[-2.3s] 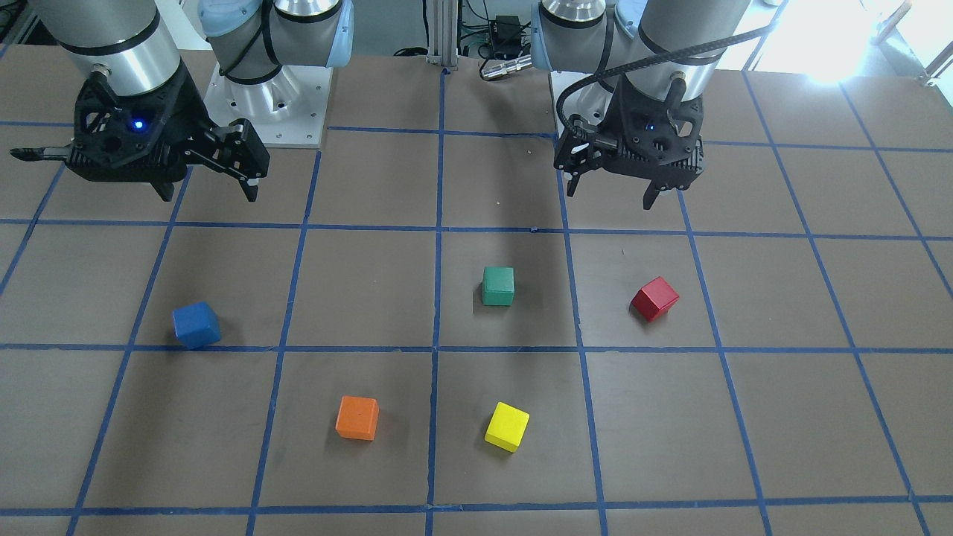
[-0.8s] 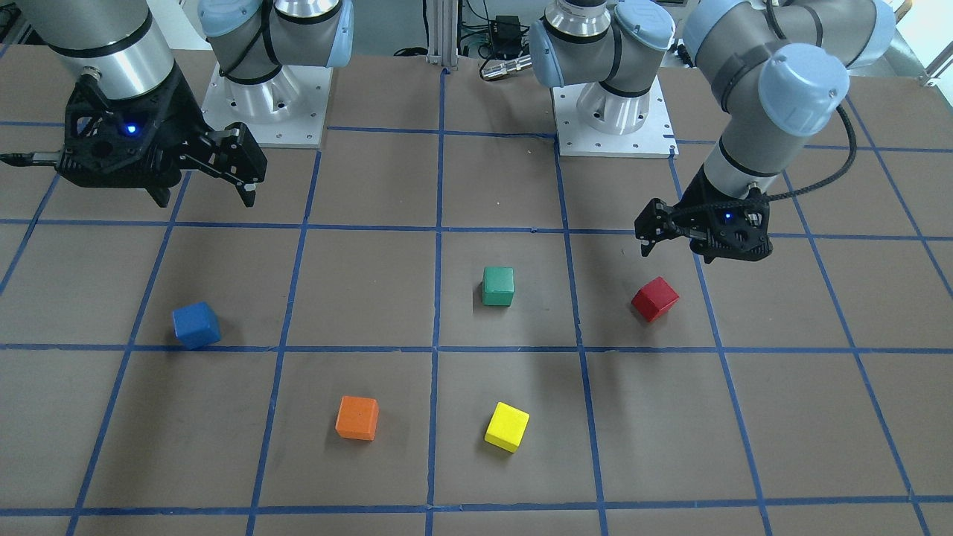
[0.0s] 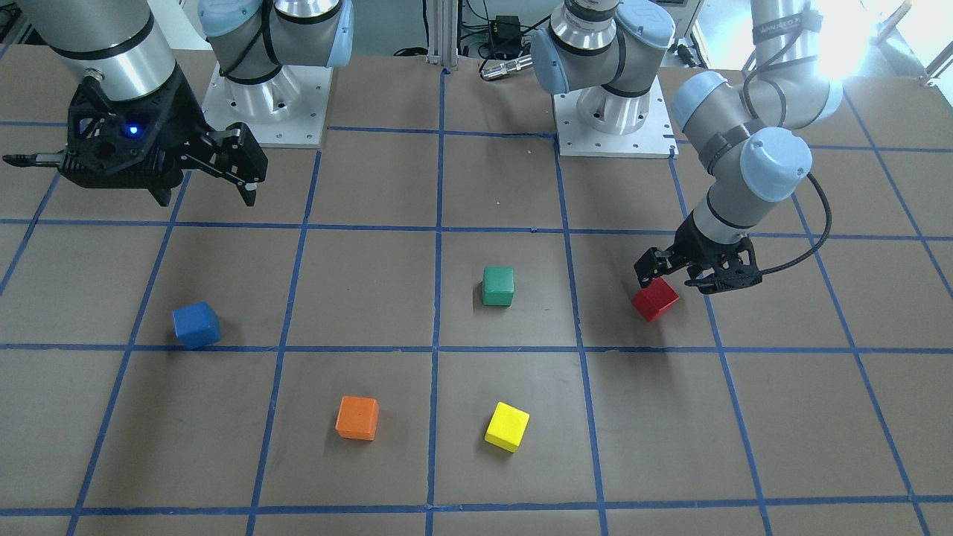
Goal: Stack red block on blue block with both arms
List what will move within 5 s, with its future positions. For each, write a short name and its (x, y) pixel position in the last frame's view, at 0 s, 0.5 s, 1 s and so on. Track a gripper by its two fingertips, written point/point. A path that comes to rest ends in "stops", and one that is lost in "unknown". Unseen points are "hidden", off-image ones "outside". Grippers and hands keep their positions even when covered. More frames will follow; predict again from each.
red block: (654, 299) (657, 299) (660, 299) (617, 302) (534, 306) (451, 310) (420, 314) (401, 317) stops
robot's left gripper: (687, 275)/(643, 283) (680, 288)/(639, 299) (673, 294)/(641, 304) (677, 304)/(649, 308) (592, 315)/(558, 312) (475, 314)/(441, 310) (425, 318)/(393, 314) (418, 320)/(387, 315) (453, 317)/(396, 311) (575, 316)/(511, 316) (685, 278)/(618, 282)
robot's right gripper: (249, 200)/(171, 200) (251, 199)/(173, 200) (252, 199)/(175, 200) (252, 199)/(175, 199) (252, 199)/(175, 199) (252, 199)/(175, 199) (252, 199)/(175, 199) (252, 199)/(175, 199) (265, 201)/(190, 201) (365, 230)/(301, 231) (408, 267)/(349, 267)

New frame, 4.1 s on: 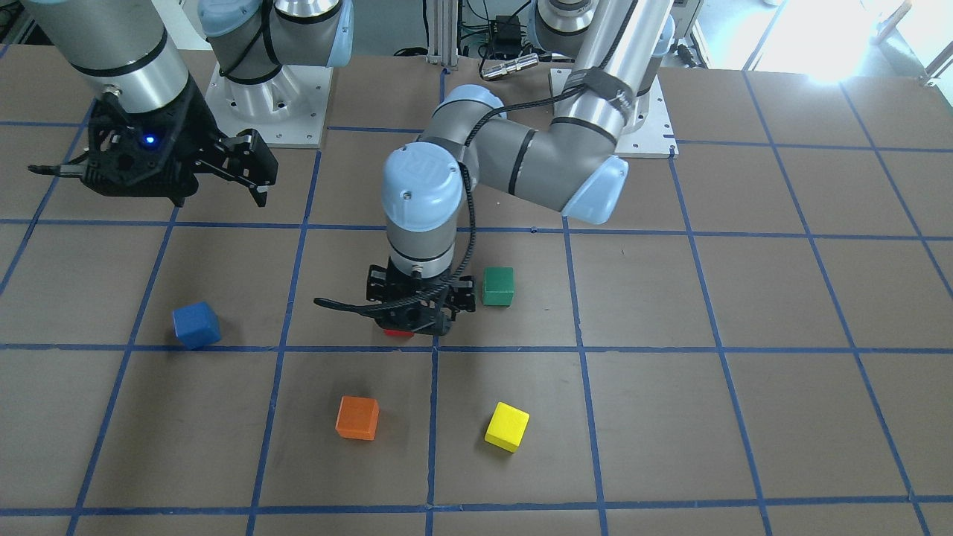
red block: (399, 317) (399, 317) (399, 317) (399, 317) (399, 317) (342, 309) (278, 301) (215, 293) (157, 293) (170, 306) (178, 314)
robot's left gripper: (472, 319)/(414, 314) (604, 311)/(539, 311) (694, 271)/(627, 275) (702, 248)/(635, 252) stops
robot's right gripper: (281, 205)/(209, 205) (381, 236)/(318, 237) (414, 272)/(356, 272) (425, 298)/(371, 295) (424, 310)/(378, 307) (398, 301)/(366, 300) (307, 291)/(271, 296) (188, 277)/(150, 287) (175, 284)/(139, 294) (187, 300)/(151, 310) (195, 304)/(160, 313)

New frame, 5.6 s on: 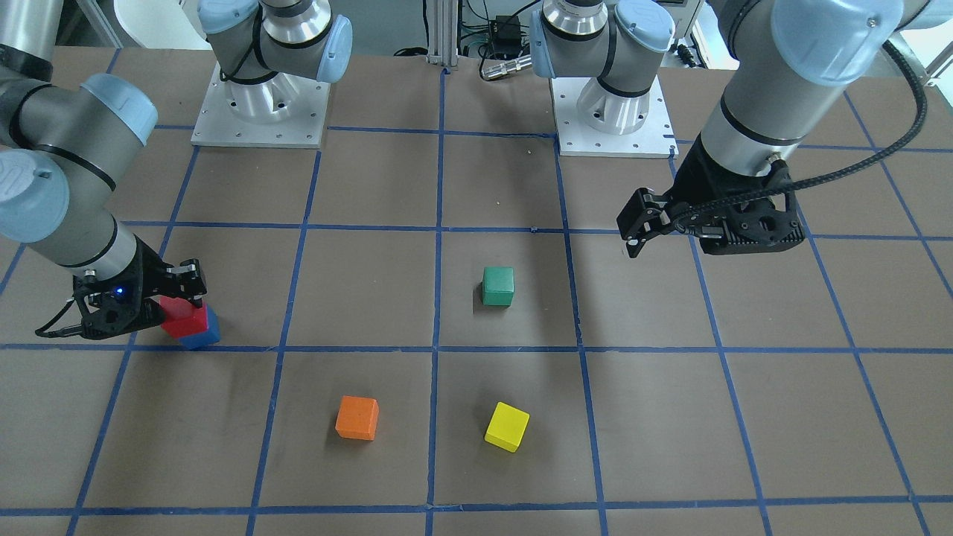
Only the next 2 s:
robot's left gripper: (700, 249)/(633, 253) (700, 250)/(634, 255) (698, 250)/(632, 255) (692, 241)/(624, 244) (684, 229)/(614, 230)
robot's right gripper: (198, 302)/(161, 312) (201, 296)/(139, 310) (176, 265)/(103, 274) (242, 222)/(163, 228) (249, 239)/(167, 245)

